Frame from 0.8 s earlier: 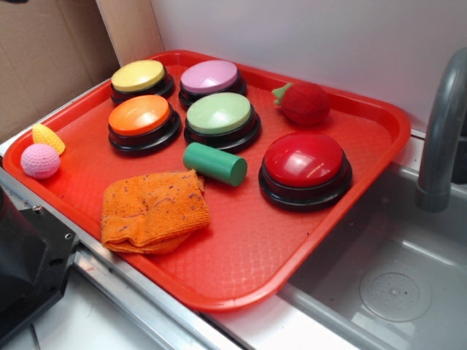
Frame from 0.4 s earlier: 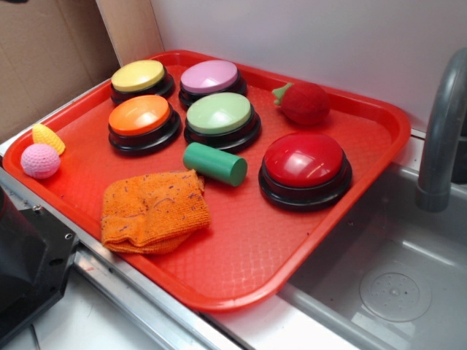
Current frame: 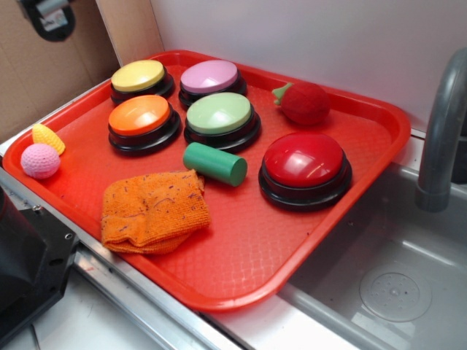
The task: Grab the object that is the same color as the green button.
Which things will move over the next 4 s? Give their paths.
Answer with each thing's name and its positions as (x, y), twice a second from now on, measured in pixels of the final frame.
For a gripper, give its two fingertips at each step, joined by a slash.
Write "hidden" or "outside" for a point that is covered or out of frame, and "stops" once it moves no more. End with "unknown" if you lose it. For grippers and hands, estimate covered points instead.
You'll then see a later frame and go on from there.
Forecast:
green cylinder: (215, 164) (215, 164) (215, 164) (215, 164) (215, 164) (218, 160) (200, 126) (167, 85) (127, 61)
robot's right gripper: (45, 3)/(65, 33) (140, 47)/(124, 84) (201, 91)/(168, 130) (238, 126)/(204, 169) (253, 158)/(221, 198) (258, 161)/(233, 193) (251, 153)/(230, 182) (206, 85)/(202, 115) (121, 55)/(139, 77)

